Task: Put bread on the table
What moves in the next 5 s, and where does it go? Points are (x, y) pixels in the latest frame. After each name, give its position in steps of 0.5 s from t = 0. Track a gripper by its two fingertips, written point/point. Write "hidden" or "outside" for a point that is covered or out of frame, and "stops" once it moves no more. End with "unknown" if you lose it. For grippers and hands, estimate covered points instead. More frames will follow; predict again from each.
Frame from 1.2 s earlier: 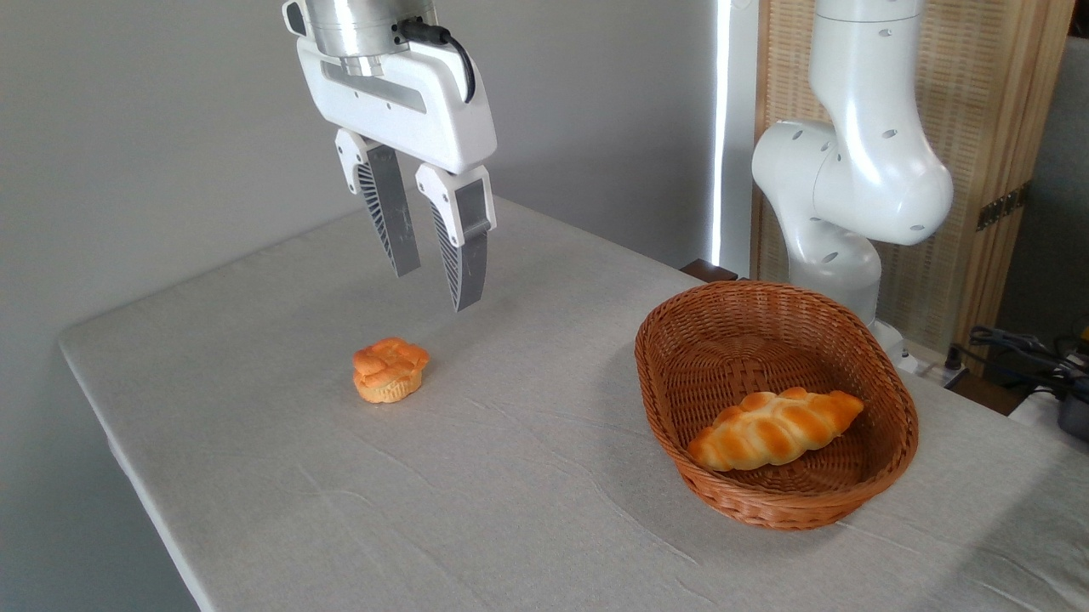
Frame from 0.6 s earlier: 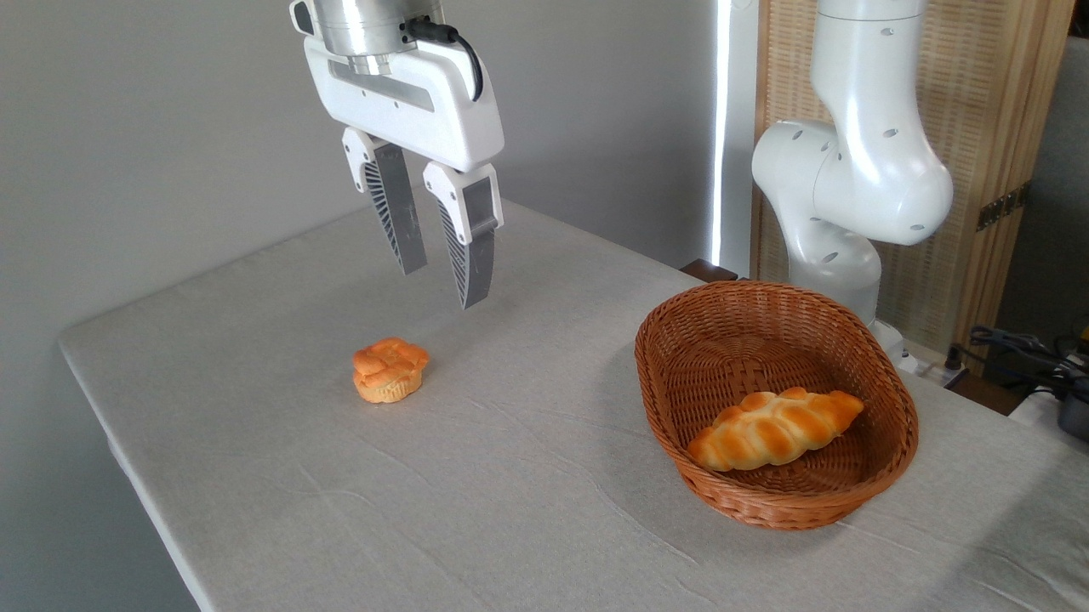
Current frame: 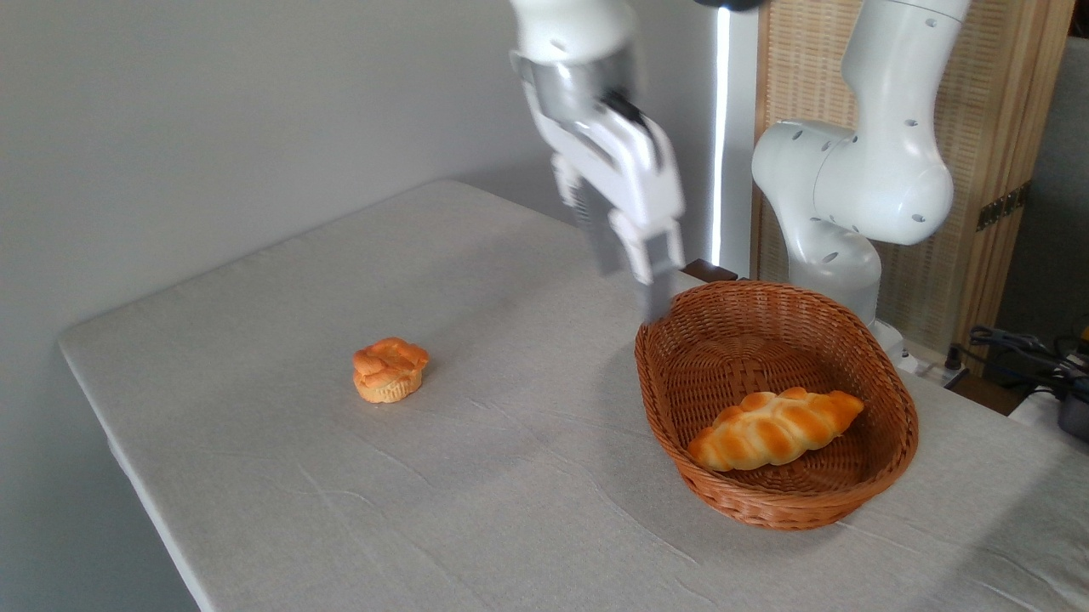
braided golden bread loaf: (776, 428) (776, 428) (775, 428) (775, 428) (764, 418) (711, 368) (620, 336) (464, 385) (442, 442) (442, 454) (442, 454)
white robot gripper with gray fingers: (611, 274)/(657, 320) (735, 354)/(788, 406) (748, 377)/(795, 424) (761, 401)/(802, 441) (761, 409)/(797, 444) (714, 356)/(740, 385) (628, 319)/(648, 345) (471, 364)/(496, 392) (443, 420)/(471, 450) (426, 398)/(467, 441) (388, 303)/(445, 343)

